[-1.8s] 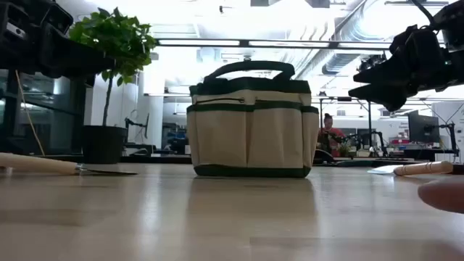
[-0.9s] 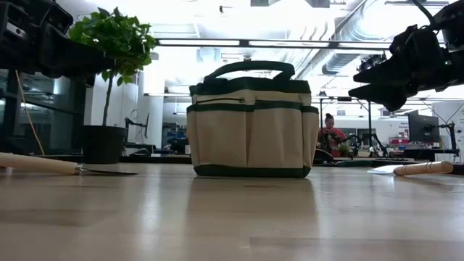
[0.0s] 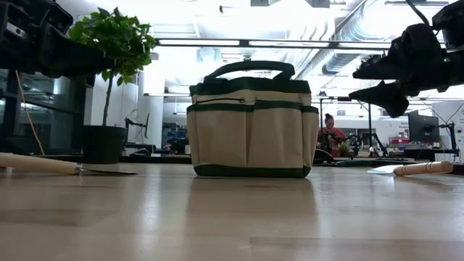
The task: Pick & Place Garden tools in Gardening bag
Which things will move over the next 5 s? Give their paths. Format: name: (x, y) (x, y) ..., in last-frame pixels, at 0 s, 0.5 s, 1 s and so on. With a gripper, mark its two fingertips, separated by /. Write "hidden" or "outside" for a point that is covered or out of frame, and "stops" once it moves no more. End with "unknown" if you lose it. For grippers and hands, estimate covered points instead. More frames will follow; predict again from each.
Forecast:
robot's right gripper: (352, 77)/(349, 97) (350, 72)/(352, 102) (346, 80)/(357, 105) (368, 111)/(395, 128) (382, 129)/(416, 143) (380, 111)/(413, 117) (403, 141)/(438, 136) (399, 142)/(433, 137) (406, 152)/(440, 146) (413, 164)/(450, 159) (425, 176)/(459, 172)

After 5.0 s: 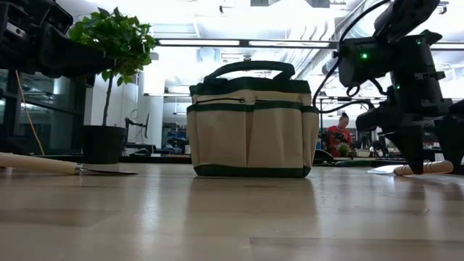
wooden-handled garden trowel: (411, 169) (411, 169) (411, 169) (414, 164) (416, 133) (410, 75) (395, 34) (371, 30) hidden hidden (239, 0)
robot's left gripper: (113, 62)/(103, 55) (113, 62)/(103, 55) (113, 62)/(103, 55) (113, 62)/(103, 55) (113, 62)/(103, 55) (113, 62)/(103, 55) (113, 62)/(104, 55) (117, 65)/(109, 59) (117, 65)/(109, 59) (116, 66)/(108, 56) (114, 39)/(105, 25)
robot's right gripper: (425, 176)/(459, 172) (429, 178)/(452, 176) (433, 177)/(448, 176) (441, 177)/(450, 176) outside outside (415, 34)/(418, 36) (377, 37)/(379, 40) outside (254, 10)/(254, 7) outside

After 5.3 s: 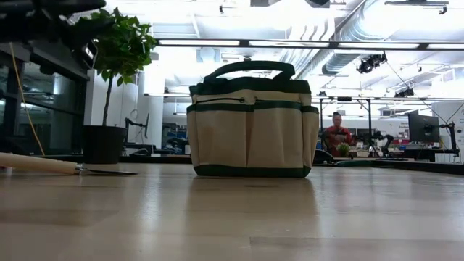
wooden-handled garden trowel: hidden (232, 0) (230, 5) (228, 10) (223, 7) (219, 4) (215, 5) (203, 20) (199, 20) (202, 20) (192, 7)
robot's left gripper: (116, 19)/(107, 3) (152, 5)/outside outside (224, 6)/outside (234, 13)/outside (240, 8)/outside (243, 15)/outside (243, 13)/(245, 6) (243, 13)/(244, 7) (244, 9)/(245, 3) outside
robot's right gripper: outside outside (258, 6)/outside (254, 16)/(250, 9) (248, 11)/(243, 5) (244, 10)/(240, 4) (242, 11)/(237, 4) (242, 11)/(238, 4) (242, 13)/(238, 3) (254, 5)/outside outside

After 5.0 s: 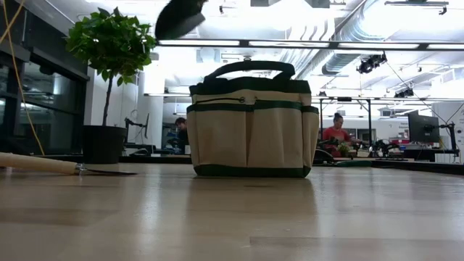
wooden-handled garden trowel: (192, 7) hidden hidden (148, 1) (201, 13) (219, 38) (219, 42) (220, 46) (225, 56) (235, 69) (245, 82)
robot's left gripper: outside outside outside outside outside outside outside (241, 3)/(238, 2) (244, 18)/(240, 18) (266, 35)/(263, 35) (273, 60)/(271, 62)
robot's right gripper: outside outside (267, 14)/(289, 18) (268, 15)/(290, 17) (269, 16)/(291, 18) (273, 20)/(294, 19) (275, 23)/(295, 20) (273, 27)/(293, 25) (272, 27)/(293, 25) (272, 29)/(292, 29) (273, 30)/(292, 30)

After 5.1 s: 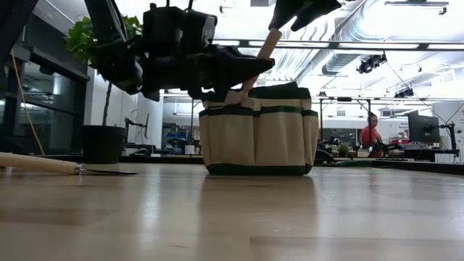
wooden-handled garden trowel: (246, 85) (249, 89) (252, 97) (252, 105) (251, 108) (248, 110) (243, 111) stops
robot's left gripper: (273, 62)/(272, 63) (274, 68)/(274, 71) (271, 73)/(274, 75) (268, 71)/(272, 74) (265, 64)/(271, 67) (255, 58)/(267, 60) (253, 53)/(263, 55) (251, 42)/(263, 42) (242, 42)/(254, 42) (224, 62)/(229, 65) (181, 68)/(176, 64)
robot's right gripper: (273, 30)/(292, 30) (272, 30)/(292, 30) (272, 29)/(292, 30) (272, 29)/(293, 30) (272, 29)/(293, 30) (272, 28)/(293, 30) (273, 27)/(296, 29) (275, 28)/(299, 31) (277, 30)/(301, 33) (275, 29)/(300, 33) (278, 32)/(303, 36)

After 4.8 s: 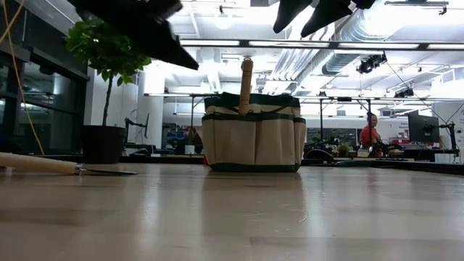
robot's left gripper: (197, 68)/(194, 67) (165, 78)/(157, 72) (161, 80)/(151, 71) (154, 93)/(143, 86) (154, 95)/(143, 88) (157, 94)/(147, 87) stops
robot's right gripper: (277, 31)/(301, 35) (291, 47)/(317, 49) (316, 77)/(339, 69) (335, 96)/(349, 83) (353, 109)/(358, 99) (349, 132)/(351, 125) (355, 154)/(357, 146) (350, 159)/(356, 151) (352, 167)/(360, 159) (356, 170)/(363, 163) (358, 170)/(364, 167)

